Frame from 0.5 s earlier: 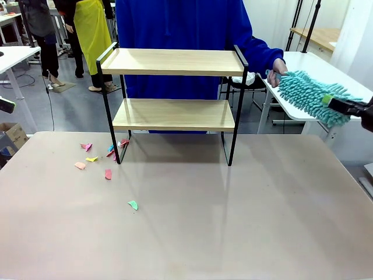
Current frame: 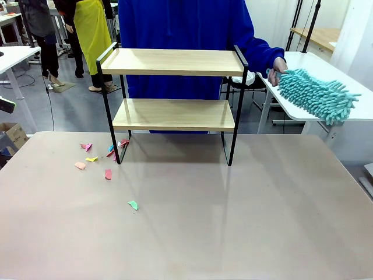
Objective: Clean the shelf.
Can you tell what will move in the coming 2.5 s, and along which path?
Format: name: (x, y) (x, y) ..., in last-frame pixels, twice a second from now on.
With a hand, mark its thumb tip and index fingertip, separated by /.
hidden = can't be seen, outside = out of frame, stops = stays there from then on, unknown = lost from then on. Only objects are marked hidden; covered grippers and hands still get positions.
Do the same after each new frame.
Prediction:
turquoise microfiber duster: (315, 95) (317, 94) (322, 92) (316, 91) (283, 104) (240, 124)
human hand: (285, 72)/(277, 83) (288, 72)/(279, 83) (291, 71)/(282, 83) (282, 76)/(275, 87) (276, 79)/(270, 90) outside

